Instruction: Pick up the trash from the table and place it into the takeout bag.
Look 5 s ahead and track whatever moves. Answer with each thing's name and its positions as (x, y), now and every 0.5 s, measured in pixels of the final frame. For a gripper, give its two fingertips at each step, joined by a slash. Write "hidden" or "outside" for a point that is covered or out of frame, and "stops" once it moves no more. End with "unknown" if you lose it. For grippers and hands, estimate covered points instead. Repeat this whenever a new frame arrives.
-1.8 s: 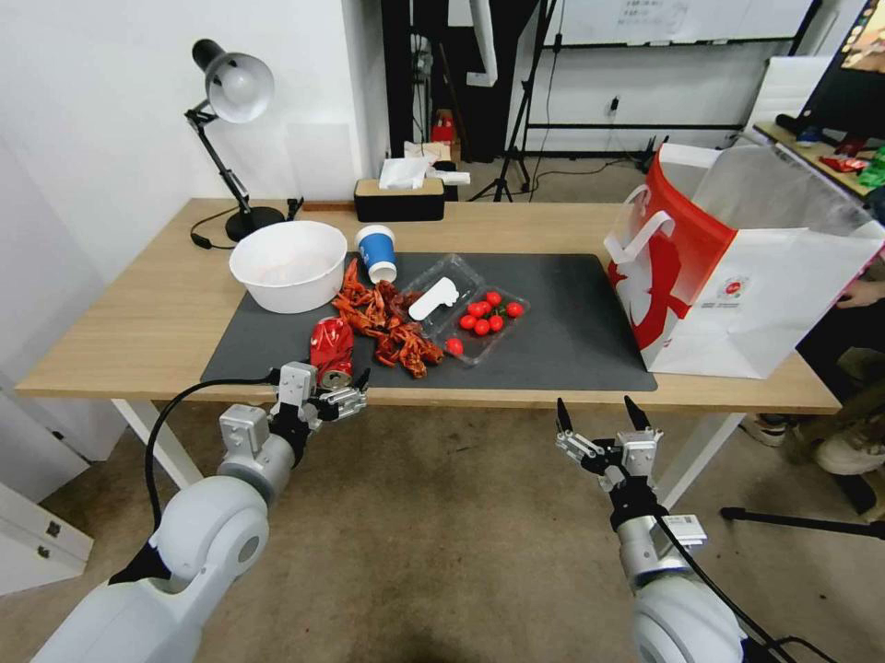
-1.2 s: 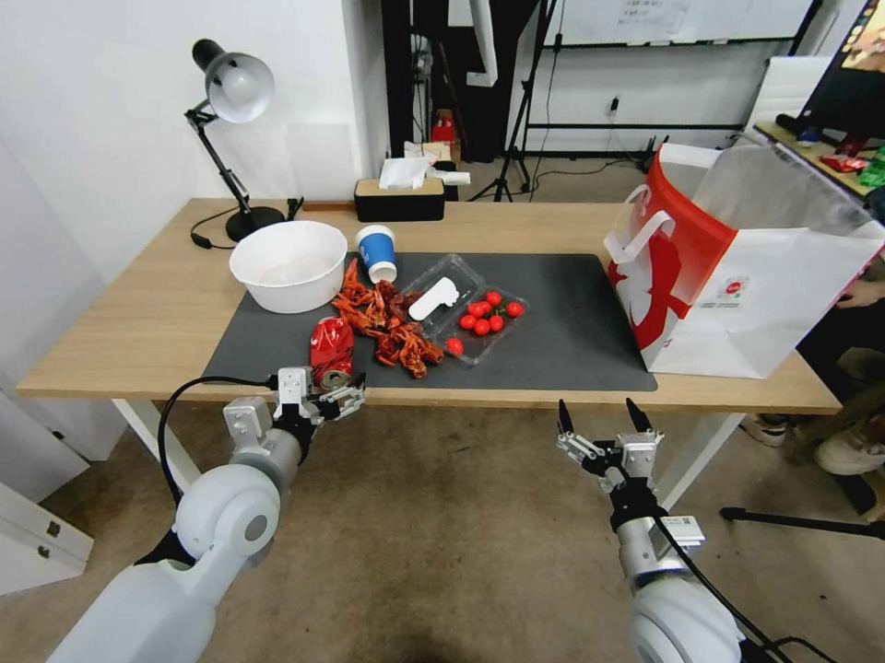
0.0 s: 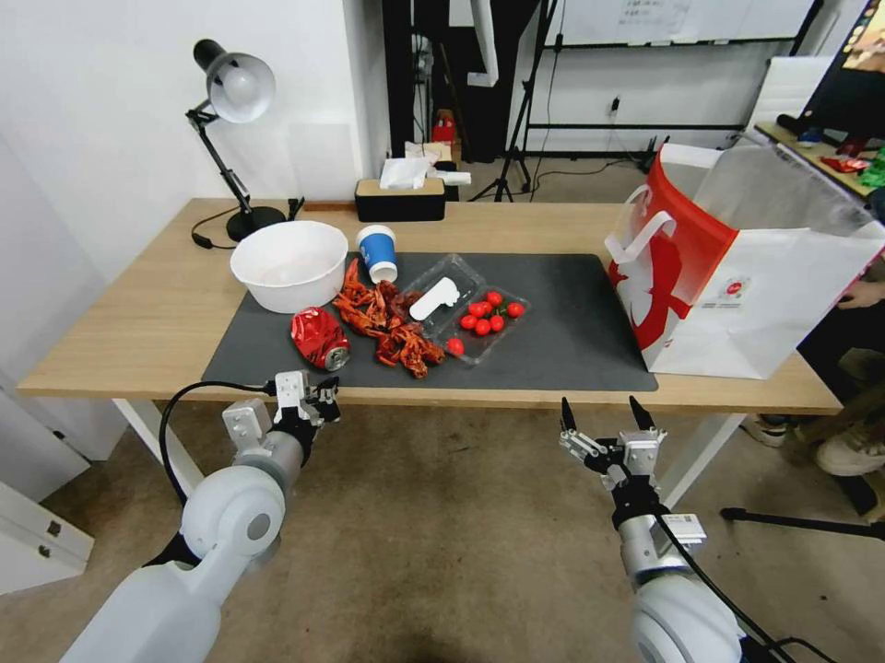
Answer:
crushed red can: (319, 338) (315, 338) (311, 338) (307, 338) (307, 338) (308, 337) (318, 331) (387, 261) (495, 148) (642, 130) (751, 135)
robot's left gripper: (338, 381)/(338, 381) (317, 356)/(326, 357) (288, 340)/(332, 353) (292, 341)/(348, 362) (302, 345)/(340, 359) (312, 348)/(333, 355) (325, 341)/(347, 351) (390, 272)/(411, 291) (497, 167)/(517, 189) (668, 127)/(689, 151) (755, 155)/(767, 184)
robot's right gripper: (631, 397)/(566, 398) (631, 394)/(565, 396) (630, 393)/(564, 394) (631, 393)/(565, 394) (631, 396)/(566, 395) (633, 396)/(568, 395) (633, 397)/(567, 396) (635, 400)/(568, 398) (641, 403)/(572, 400) (647, 406)/(578, 402) (647, 410)/(578, 406)

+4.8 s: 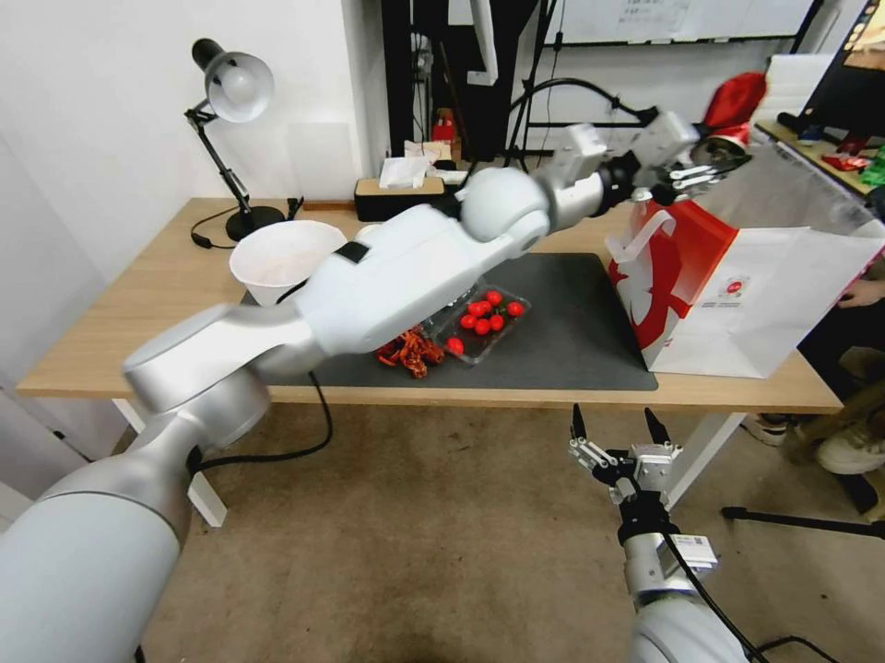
crushed red can: (730, 119) (783, 170) (783, 183) (772, 180) hidden hidden hidden hidden hidden hidden hidden
robot's left gripper: (735, 131)/(754, 156) (785, 187)/(788, 218) (773, 196)/(775, 227) (776, 180)/(780, 211) (757, 165)/(766, 218) (723, 122)/(747, 194) (550, 145)/(589, 203) (441, 208)/(486, 258) (346, 251)/(407, 282) (254, 302)/(328, 310) (219, 376)/(295, 370)

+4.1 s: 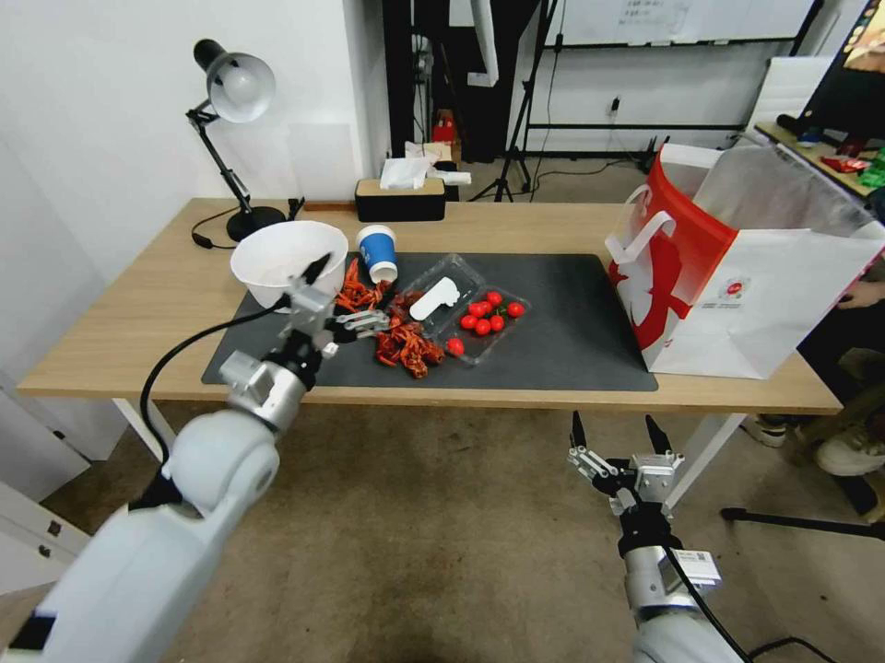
robot's left gripper: (325, 257)/(389, 281) (242, 318)/(316, 322) (224, 388)/(300, 382) (239, 418)/(312, 413) (239, 428)/(311, 422) (240, 401)/(311, 397) (281, 288)/(344, 291) (357, 220)/(413, 224) (365, 231)/(416, 233) (361, 252)/(409, 250) (364, 259)/(411, 256)

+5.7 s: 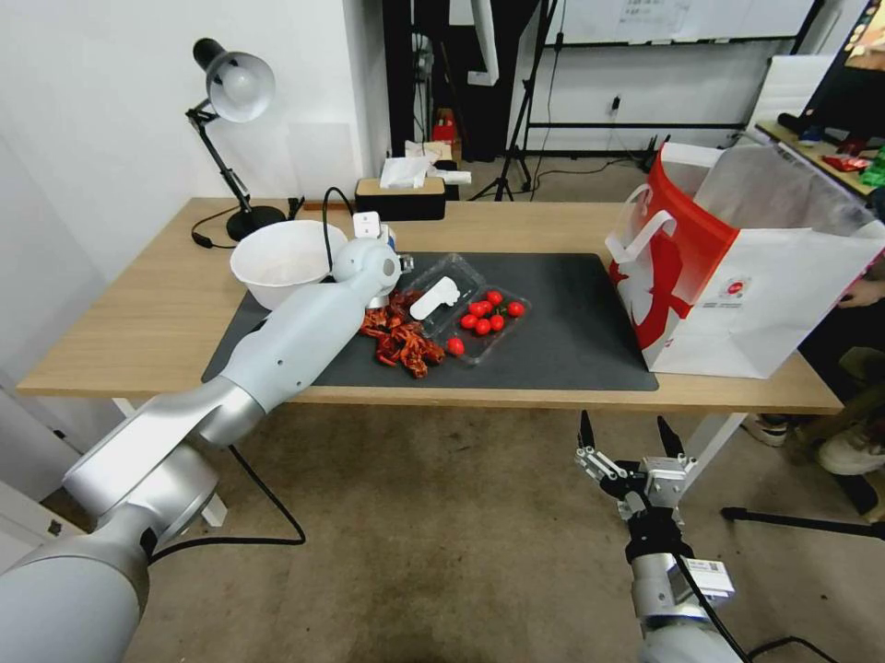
blue paper cup: (379, 253) (459, 189) (539, 124) (618, 79) (695, 107) (773, 135) hidden hidden hidden hidden hidden
robot's left gripper: (367, 266)/(404, 262) (371, 268)/(394, 266) (431, 182)/(456, 180) (646, 108)/(677, 119) (717, 143)/(743, 167) (758, 153)/(783, 180) (760, 160)/(794, 199) (738, 133)/(792, 187) (542, 182)/(590, 222) (362, 240)/(416, 269) (269, 325)/(333, 337)

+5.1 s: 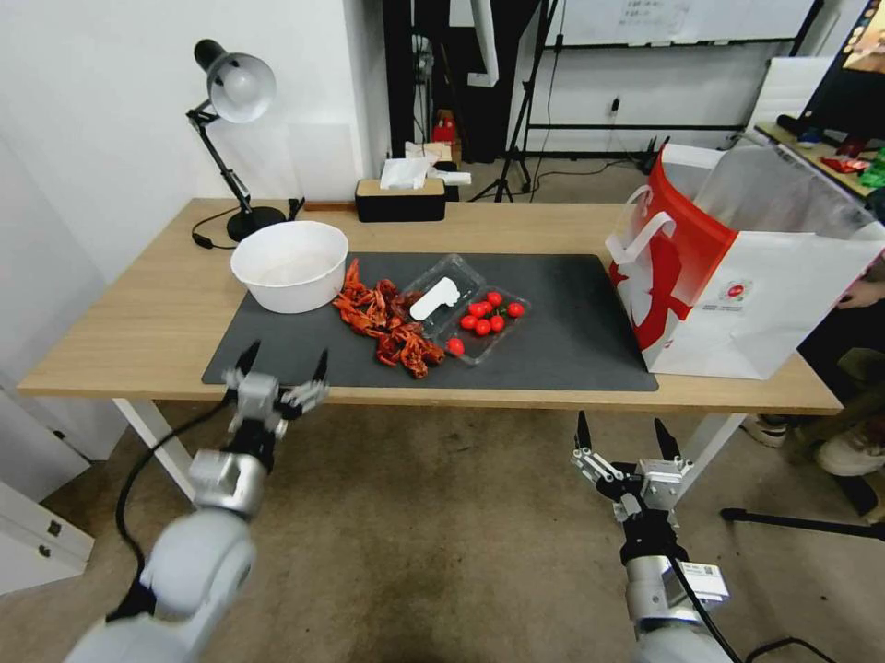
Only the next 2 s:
robot's left gripper: (259, 345)/(324, 354) (250, 397)/(316, 397) stops
robot's right gripper: (657, 419)/(584, 412) (647, 420)/(575, 415) (589, 425)/(531, 436) stops

